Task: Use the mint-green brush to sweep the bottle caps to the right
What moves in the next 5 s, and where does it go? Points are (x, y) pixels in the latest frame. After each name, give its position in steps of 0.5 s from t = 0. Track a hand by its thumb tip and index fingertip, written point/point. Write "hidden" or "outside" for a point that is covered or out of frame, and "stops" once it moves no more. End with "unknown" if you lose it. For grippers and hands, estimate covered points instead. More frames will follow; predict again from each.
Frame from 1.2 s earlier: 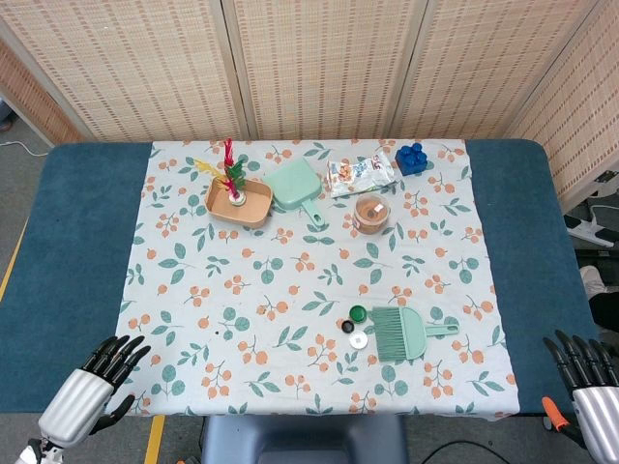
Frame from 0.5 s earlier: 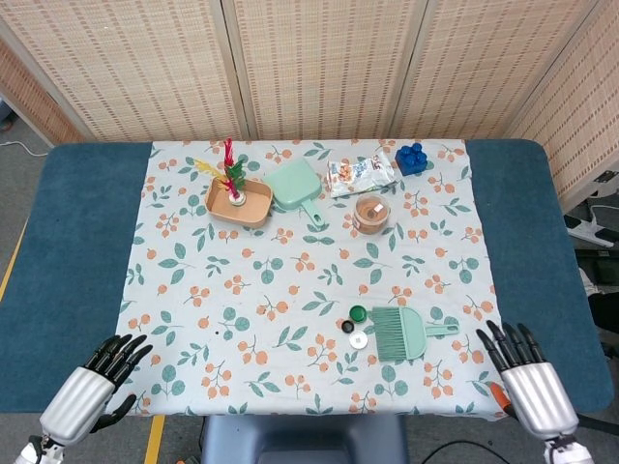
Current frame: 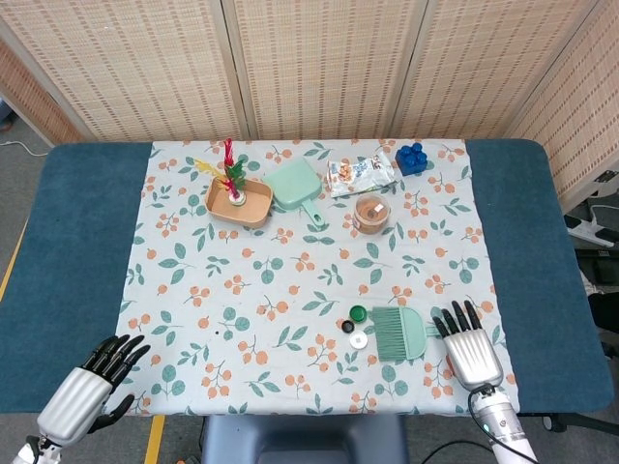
mint-green brush: (412, 333) (412, 333) (412, 333) (412, 333) (414, 333) (415, 330) (407, 329) (369, 337) (350, 342) (355, 334) (374, 316)
left robot hand: (132, 396)/(149, 347) (132, 396)/(150, 347) (131, 395)/(148, 346) (131, 395)/(147, 345) (131, 394)/(147, 344) (131, 395)/(148, 345) (132, 395)/(148, 345) (132, 395)/(149, 345) (129, 394)/(146, 344) (126, 391)/(142, 340) (125, 388)/(139, 338)
right robot hand: (449, 355)/(434, 318) (449, 343)/(437, 316) (447, 340)/(434, 312) (443, 338)/(431, 314) (442, 336)/(431, 316) (443, 332)/(432, 312) (437, 327)/(425, 309) (398, 326)/(394, 313) (379, 328)/(385, 317) (387, 318)/(389, 308) (407, 301)/(408, 292)

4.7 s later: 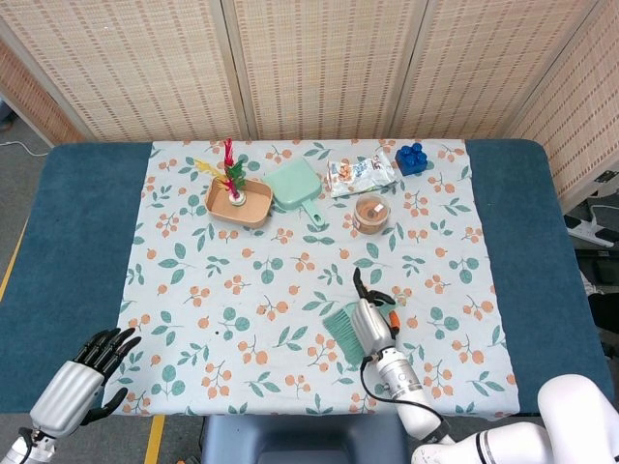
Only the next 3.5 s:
mint-green brush: (359, 329) (384, 308) (405, 290) (431, 269) (456, 254) (434, 265) (408, 310) (405, 321)
left robot hand: (125, 390)/(139, 338) (125, 387)/(139, 337) (126, 385)/(140, 335) (128, 380)/(143, 331) (131, 378)/(145, 329) (132, 381)/(148, 332) (134, 386)/(150, 337) (132, 388)/(149, 338)
right robot hand: (393, 312)/(395, 303) (417, 294)/(417, 285) (436, 278)/(436, 270) (462, 259)/(462, 250) (485, 246)/(487, 235) (461, 256)/(452, 245) (433, 304)/(421, 292) (425, 321)/(413, 296)

